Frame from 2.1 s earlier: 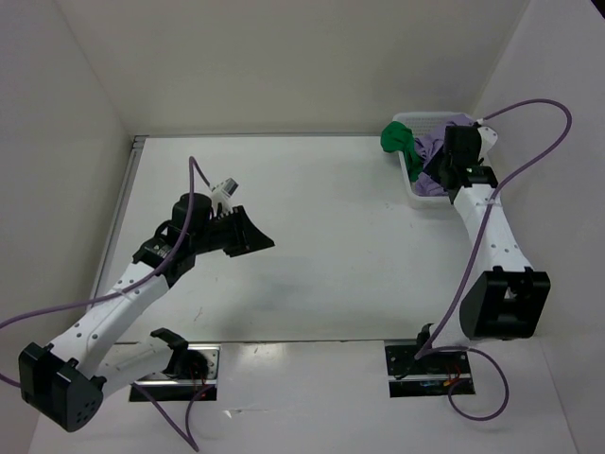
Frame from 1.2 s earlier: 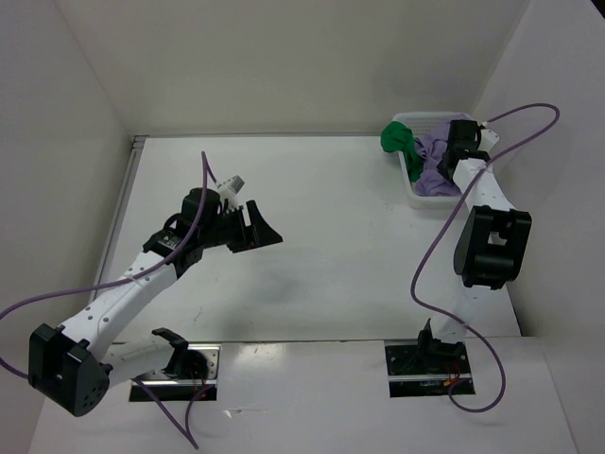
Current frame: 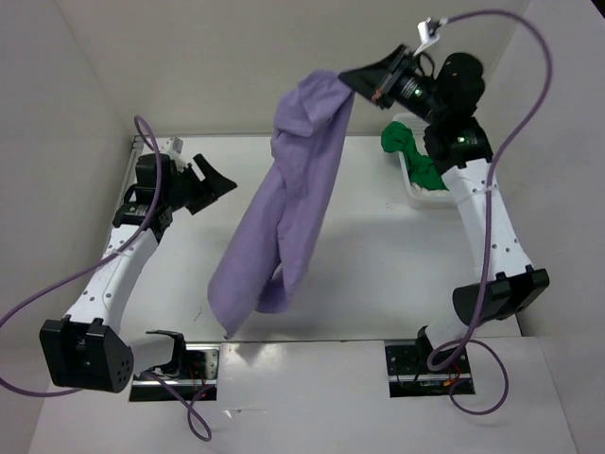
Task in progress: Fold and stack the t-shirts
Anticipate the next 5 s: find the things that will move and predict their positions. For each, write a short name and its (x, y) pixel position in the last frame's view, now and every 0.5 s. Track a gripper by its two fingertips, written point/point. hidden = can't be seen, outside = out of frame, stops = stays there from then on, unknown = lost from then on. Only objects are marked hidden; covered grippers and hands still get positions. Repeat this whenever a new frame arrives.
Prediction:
purple t-shirt: (282, 206) (283, 214) (285, 221) (285, 223) (284, 218) (286, 208) (286, 209) (286, 209) (286, 209) (288, 212) (290, 216)
robot's left gripper: (217, 196)/(235, 184) (208, 224)/(227, 211) (220, 254)/(237, 244) (232, 235)/(232, 235) (215, 209)/(215, 209) (204, 202)/(209, 198) (188, 223)/(198, 214) (196, 241)/(207, 229) (199, 241)/(209, 231) (201, 239)/(207, 233) (200, 228)/(204, 223)
robot's right gripper: (341, 75)/(341, 75) (356, 170)/(367, 179) (295, 261)/(310, 262) (286, 252)/(295, 252) (307, 242)/(307, 242) (361, 253)/(362, 253) (344, 227)/(348, 228) (304, 213)/(316, 215) (290, 218)/(302, 219) (299, 224)/(300, 224) (315, 298)/(317, 298)

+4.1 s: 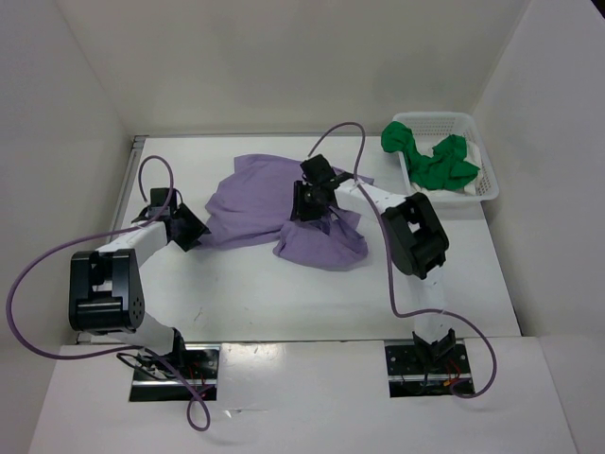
purple t-shirt: (286, 209) (288, 213) (291, 216) (293, 220) (289, 210) (283, 196) (283, 195) (284, 193) (285, 195) (285, 196) (285, 200)
robot's left gripper: (199, 241)/(208, 232) (202, 238)/(207, 233) (198, 220)/(202, 216) (235, 221)/(244, 217) (227, 200)/(237, 193) (194, 227)/(201, 220) (198, 246)/(209, 232) (206, 219)/(206, 219) (187, 237)/(201, 213) (206, 219)/(216, 208) (213, 192)/(213, 192)
robot's right gripper: (291, 219)/(300, 220) (301, 231)/(301, 231) (315, 297)/(324, 298) (342, 236)/(344, 236) (332, 192)/(335, 193) (338, 190)/(340, 191) (332, 234)/(347, 241) (347, 236)/(351, 238) (375, 216)/(375, 216) (376, 225)/(376, 225) (374, 225)/(374, 225)

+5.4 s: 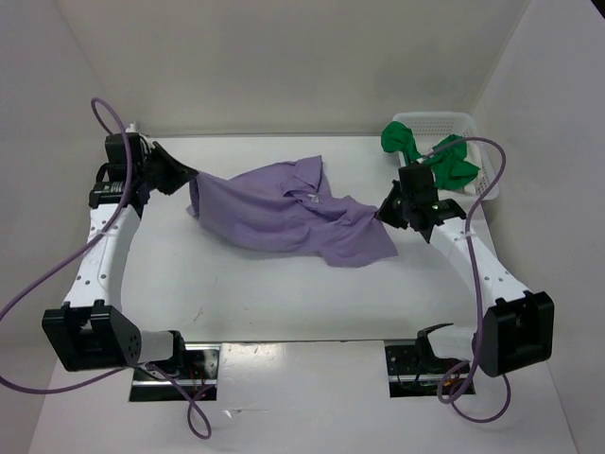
robot's left gripper: (196, 171)/(196, 171) (211, 194)/(211, 194) (203, 177)/(223, 160) (187, 207)/(195, 198) (191, 208)/(195, 203) (192, 199)/(192, 199) (188, 196)/(188, 196) (195, 205)/(195, 205) (194, 213)/(194, 213) (182, 229)/(191, 218) (180, 224)/(182, 221)
robot's right gripper: (377, 215)/(377, 215) (373, 222)/(373, 222) (368, 227)/(373, 229) (369, 214)/(370, 215) (368, 225)/(374, 228) (368, 241)/(384, 253) (367, 273)/(378, 282) (370, 279)/(378, 286) (369, 280)/(369, 280) (369, 256)/(369, 256) (369, 260)/(369, 260)

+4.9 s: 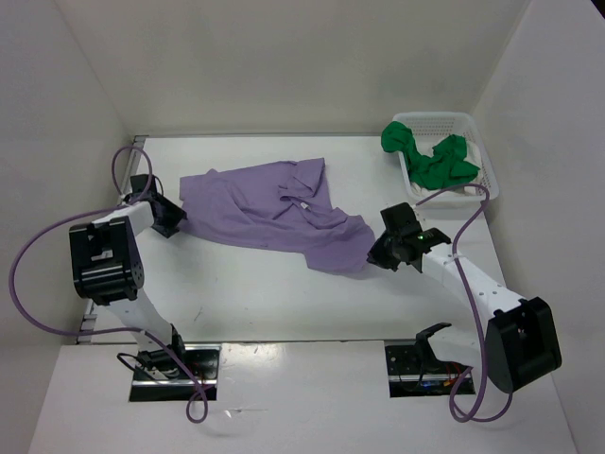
purple t-shirt: (281, 213) (280, 212) (272, 159) (292, 167) (281, 207) (297, 100) (285, 181) (288, 201) (288, 199) (287, 195) (287, 191)
robot's left gripper: (177, 229)/(185, 219) (182, 216)/(182, 216) (146, 101)/(146, 101) (129, 75)/(129, 75) (173, 122)/(173, 122) (134, 74)/(134, 74) (172, 194)/(172, 194) (166, 233)/(166, 233) (168, 221)/(168, 221) (174, 205)/(174, 205) (179, 199)/(182, 196)
robot's right gripper: (369, 260)/(369, 260) (370, 246)/(370, 246) (425, 105)/(425, 105) (441, 38)/(441, 38) (361, 88)/(361, 88) (419, 21)/(419, 21) (380, 222)/(380, 222) (383, 264)/(383, 264) (373, 248)/(373, 248) (371, 196)/(371, 196) (370, 177)/(370, 177)

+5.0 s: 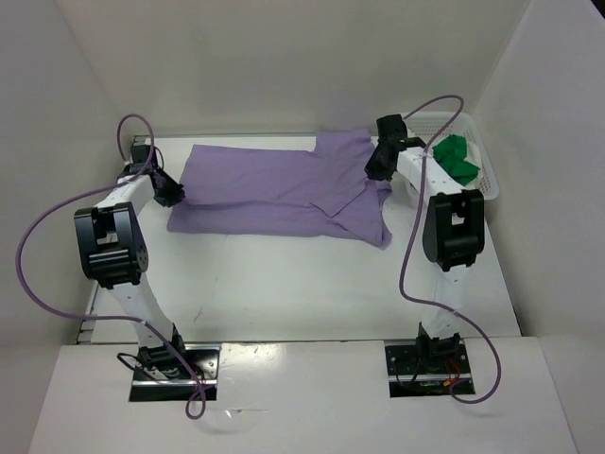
purple t-shirt: (287, 191) (287, 191) (276, 192) (270, 193) (270, 193) (270, 193) (270, 192) (270, 192) (271, 193) (272, 198) (274, 203)
robot's left gripper: (179, 199)/(182, 196) (169, 223)/(175, 217) (172, 228)/(172, 228) (159, 231)/(159, 231) (160, 231)/(160, 231) (164, 231)/(164, 231) (166, 231)/(166, 231) (162, 231)/(165, 226) (246, 205)/(249, 203) (248, 229)/(251, 227) (251, 242)/(255, 239)
robot's right gripper: (370, 177)/(370, 177) (375, 194)/(375, 194) (378, 225)/(387, 230) (362, 232)/(373, 239) (358, 226)/(369, 233) (355, 225)/(363, 230) (360, 203)/(360, 203) (365, 206)/(375, 212) (359, 229)/(359, 229) (368, 247)/(368, 247) (361, 224)/(362, 224)

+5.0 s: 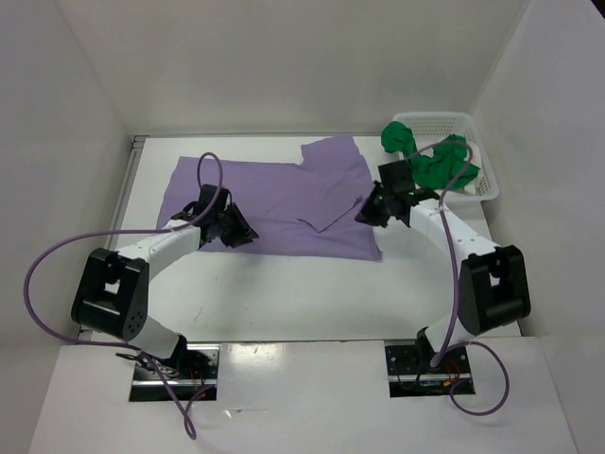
purple t-shirt: (274, 203) (274, 203) (274, 203) (274, 203) (274, 203) (274, 204) (281, 212) (294, 235) stops
robot's left gripper: (252, 239)/(257, 236) (258, 232)/(262, 229) (259, 233)/(262, 230) (259, 236)/(262, 234) (259, 230)/(263, 228) (269, 241)/(272, 239) (287, 262)/(290, 261) (253, 230)/(258, 227) (187, 185)/(195, 178) (185, 191)/(193, 185) (191, 188)/(191, 188)
robot's right gripper: (356, 219)/(356, 219) (325, 219)/(331, 223) (324, 223)/(330, 227) (320, 217)/(320, 217) (305, 184)/(312, 187) (302, 233)/(302, 233) (318, 253)/(318, 253) (325, 259)/(328, 260) (309, 220)/(309, 220) (309, 219)/(310, 219) (306, 194)/(315, 198)

